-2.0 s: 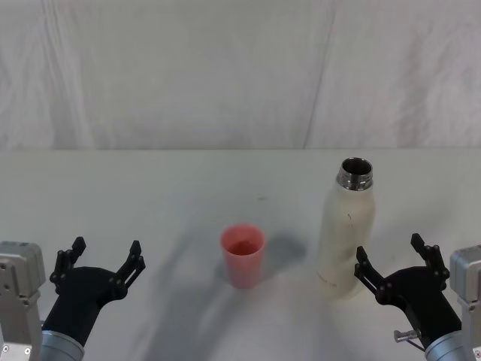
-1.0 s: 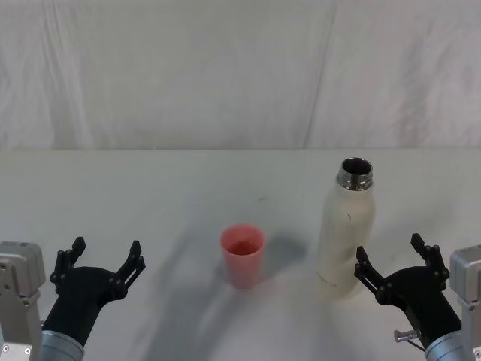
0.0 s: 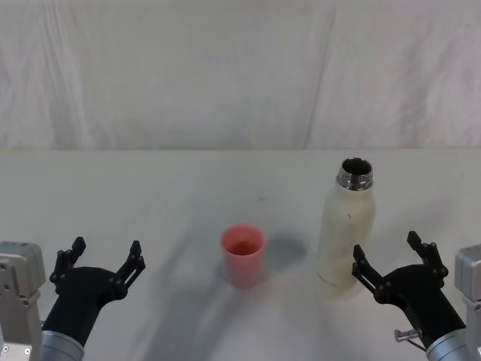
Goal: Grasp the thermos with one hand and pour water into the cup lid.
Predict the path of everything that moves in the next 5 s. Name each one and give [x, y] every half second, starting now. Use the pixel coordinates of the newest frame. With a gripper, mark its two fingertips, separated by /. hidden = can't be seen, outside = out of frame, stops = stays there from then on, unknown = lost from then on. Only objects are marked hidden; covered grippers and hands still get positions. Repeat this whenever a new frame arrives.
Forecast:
robot's right gripper: [357, 236]/[409, 225] [343, 237]/[394, 222] [335, 226]/[385, 211] [326, 226]/[375, 210] [326, 222]/[374, 208] [323, 219]/[371, 205] [321, 213]/[368, 199] stops

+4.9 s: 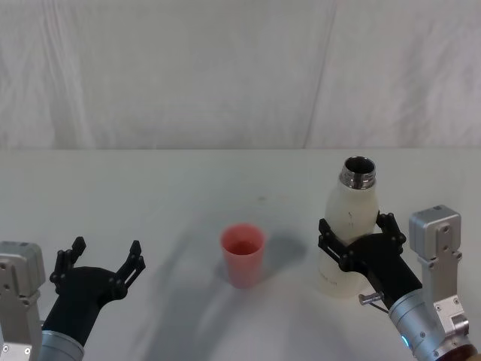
cream thermos bottle: [349, 227] [345, 217] [325, 203] [314, 200] [304, 201] [304, 200] [307, 200] [311, 201] [312, 199] [312, 197] [312, 194]
robot's right gripper: [322, 210]/[368, 198] [317, 202]/[363, 184] [294, 204]/[334, 170] [287, 204]/[319, 163] [277, 209]/[304, 168] [276, 205]/[302, 165] [277, 206]/[303, 166] [286, 210]/[307, 170] [291, 203]/[308, 164] [286, 208]/[299, 169] [285, 207]/[294, 169]

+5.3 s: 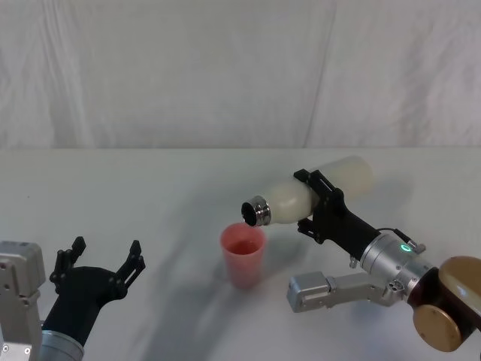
cream thermos bottle: [310, 192] [313, 187] [313, 186] [313, 186] [314, 186] [316, 186] [315, 186] [316, 186] [324, 185] [333, 187] [342, 195]
robot's right gripper: [285, 203]/[292, 167] [288, 198]/[294, 163] [289, 198]/[292, 163] [289, 197]/[292, 163] [290, 198]/[292, 164] [291, 199]/[294, 164] [292, 198]/[297, 162] [286, 197]/[296, 159] [300, 193]/[320, 151] [303, 194]/[331, 153] [313, 200]/[347, 163]

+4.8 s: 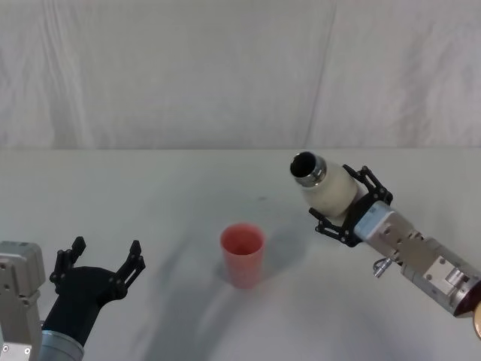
cream thermos bottle: [337, 193] [349, 199] [334, 196] [323, 209] [333, 207] [335, 207] [333, 202] [330, 192] [332, 190] [335, 190] [336, 190]
robot's right gripper: [309, 199]/[341, 160] [317, 195]/[356, 164] [305, 188]/[345, 161] [293, 198]/[332, 174] [307, 196]/[347, 176] [309, 192]/[350, 175] [307, 189]/[347, 172] [303, 176]/[343, 160] [307, 177]/[346, 160] [309, 177]/[349, 160] [313, 176]/[353, 161]

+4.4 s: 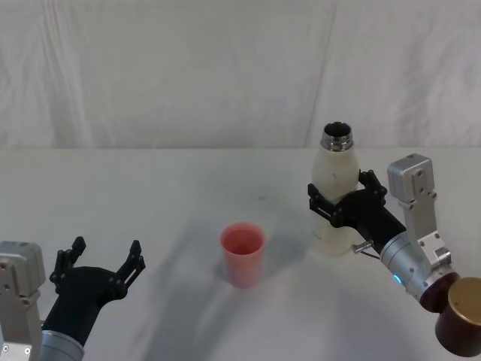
cream thermos bottle: [334, 190] [336, 190] [337, 190] [338, 190] [339, 190] [339, 190] [342, 191] stops
robot's right gripper: [309, 176]/[348, 159] [313, 176]/[352, 160] [313, 176]/[353, 161] [313, 177]/[354, 162] [312, 177]/[354, 162] [312, 177]/[354, 162] [316, 181]/[358, 167] [324, 186]/[366, 174] [325, 191]/[366, 177] [339, 197]/[381, 184] [357, 214]/[400, 201]

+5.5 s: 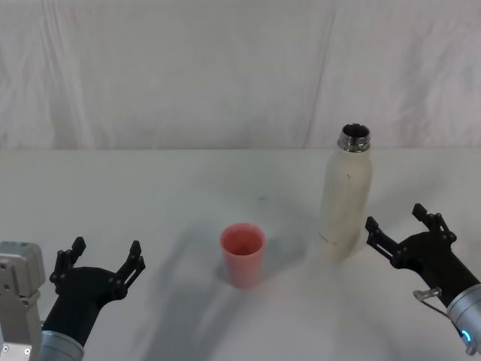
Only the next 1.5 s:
robot's right gripper: [368, 209]/[414, 198] [355, 225]/[400, 209] [355, 228]/[401, 213] [346, 229]/[391, 213]

